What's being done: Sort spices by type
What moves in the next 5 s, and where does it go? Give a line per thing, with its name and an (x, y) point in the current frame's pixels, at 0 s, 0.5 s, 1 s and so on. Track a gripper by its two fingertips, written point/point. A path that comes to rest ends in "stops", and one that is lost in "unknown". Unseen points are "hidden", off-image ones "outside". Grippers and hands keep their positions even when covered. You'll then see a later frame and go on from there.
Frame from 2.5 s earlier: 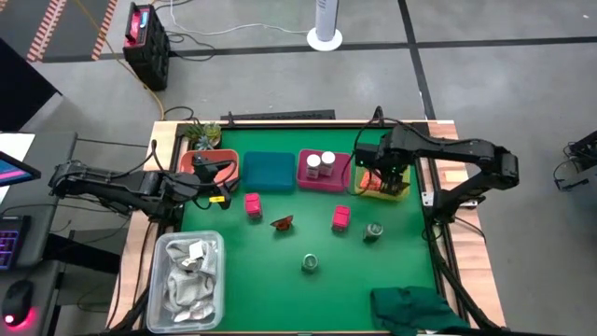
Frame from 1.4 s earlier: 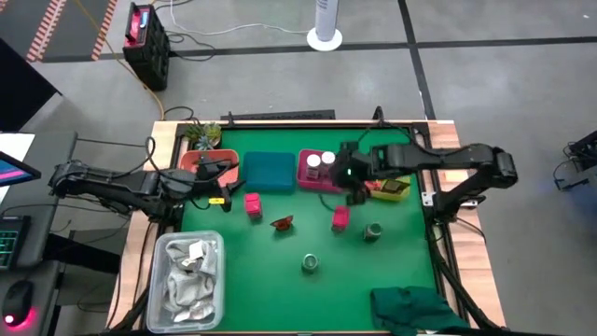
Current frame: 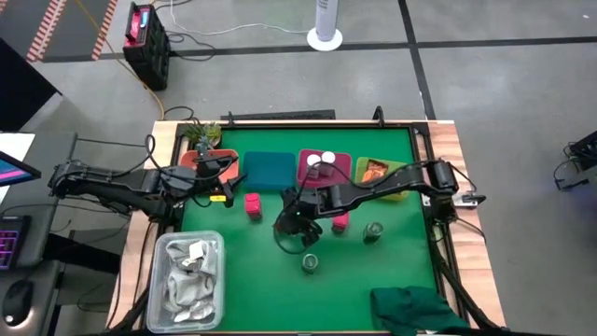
red spice packet: (282, 223) (324, 197) (368, 174) (379, 172) (382, 175) (386, 178) (393, 176) (393, 176) (394, 176) hidden hidden
robot's left gripper: (238, 159)/(247, 173) (238, 159)/(247, 173) (238, 160)/(246, 173) (238, 160)/(246, 173) (237, 160)/(246, 174) (237, 160)/(246, 174) (237, 160)/(246, 174) (237, 160)/(246, 174) (237, 160)/(246, 174) (241, 177)/(247, 190) (254, 183)/(253, 198)
robot's right gripper: (284, 222)/(283, 220) (320, 188)/(320, 187) (373, 157)/(373, 156) (395, 158)/(395, 157) (397, 166)/(397, 165) (396, 167)/(396, 166) (398, 165)/(398, 164) (395, 169)/(400, 164) (395, 154)/(401, 148) (343, 165)/(346, 156) (330, 174)/(333, 165)

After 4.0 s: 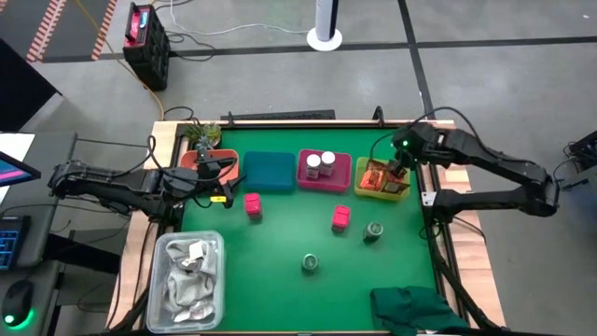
robot's left gripper: (237, 160)/(246, 174) (241, 177)/(247, 190) (254, 183)/(253, 198) (260, 191)/(251, 201) (250, 191)/(238, 199) (254, 203)/(238, 204) (261, 204)/(245, 206) (257, 203)/(240, 206) (260, 205)/(243, 208) (257, 199)/(246, 202) (274, 176)/(265, 186)
robot's right gripper: (395, 154)/(401, 148) (343, 165)/(346, 156) (330, 174)/(333, 165) (342, 171)/(346, 162) (345, 168)/(350, 160) (342, 172)/(347, 164) (340, 173)/(344, 165) (340, 175)/(344, 167) (339, 175)/(343, 166) (340, 175)/(344, 167) (342, 171)/(347, 163)

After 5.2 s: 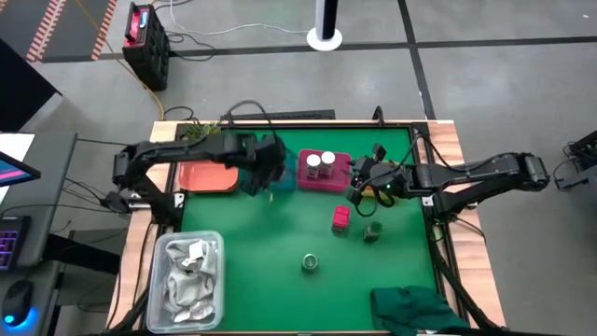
spice jar with pink lid: (340, 219) (340, 219) (340, 219) (340, 219) (340, 219) hidden hidden hidden (326, 216) stops
robot's left gripper: (271, 161)/(265, 173) (260, 158)/(257, 170) (258, 161)/(256, 175) (262, 150)/(259, 168) (278, 160)/(277, 178) (279, 175)/(278, 194) (274, 176)/(274, 194) (276, 182)/(275, 200) (292, 186)/(294, 203) (321, 197)/(325, 219) (327, 198)/(333, 221)
robot's right gripper: (341, 170)/(346, 162) (341, 170)/(346, 162) (341, 170)/(346, 162) (343, 173)/(347, 165) (342, 202)/(345, 190) (354, 214)/(352, 197) (348, 218)/(345, 202) (329, 219)/(332, 203) (338, 202)/(343, 185) (354, 185)/(363, 170) (350, 181)/(361, 165)

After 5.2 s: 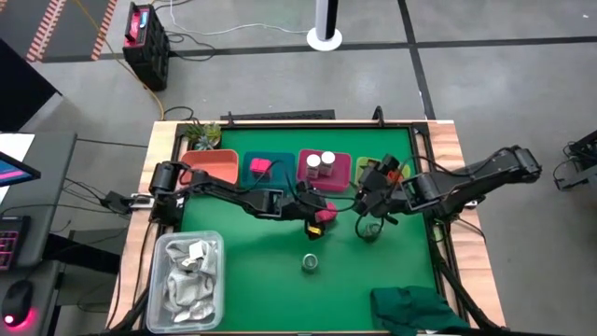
spice jar with pink lid: (326, 216) (326, 216) (328, 214) (326, 201) (305, 177) (283, 162) (282, 163) (282, 169) (281, 174) stops
robot's left gripper: (325, 198)/(331, 220) (326, 202)/(332, 224) (326, 207)/(329, 219) (328, 202)/(329, 215) (301, 168)/(305, 181) (275, 155)/(284, 164) (278, 161)/(288, 168) (278, 165)/(288, 175) (283, 156)/(294, 170) (302, 211)/(301, 231) (309, 232)/(305, 252)
robot's right gripper: (350, 182)/(360, 167) (352, 184)/(363, 169) (353, 187)/(363, 171) (354, 186)/(364, 170) (357, 185)/(367, 169) (356, 183)/(367, 168) (356, 184)/(367, 169) (356, 185)/(366, 170) (356, 185)/(366, 170) (353, 201)/(361, 184) (353, 190)/(362, 174)

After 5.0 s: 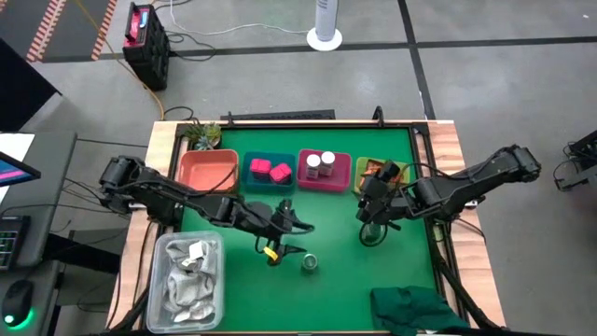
spice jar with green lid: (310, 264) (310, 264) (310, 264) (310, 264) (310, 264) (313, 263) (313, 252) (300, 229) (264, 197) (216, 166) (200, 167)
robot's left gripper: (309, 230)/(305, 250) (322, 246)/(316, 266) (318, 256)/(307, 275) (318, 257)/(307, 275) (317, 254)/(307, 270) (319, 257)/(312, 268) (318, 245)/(313, 257) (304, 227)/(300, 239) (267, 191)/(269, 204) (214, 159)/(223, 167) (198, 160)/(209, 166)

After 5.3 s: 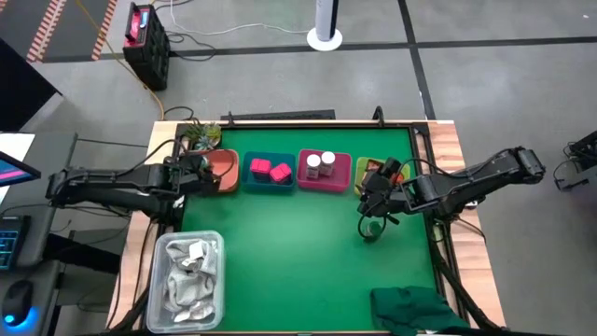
robot's left gripper: (198, 162)/(209, 167) (208, 160)/(219, 165) (219, 167)/(228, 173) (215, 166)/(227, 173) (213, 155)/(228, 165) (241, 163)/(251, 178) (251, 171)/(257, 190) stops
robot's right gripper: (356, 185)/(365, 170) (353, 187)/(362, 171) (353, 189)/(362, 173) (353, 190)/(361, 174) (353, 190)/(361, 174) (352, 206)/(357, 190) (360, 231)/(363, 213) (372, 238)/(376, 221) (383, 239)/(388, 222) (372, 238)/(375, 222) (370, 237)/(371, 222)

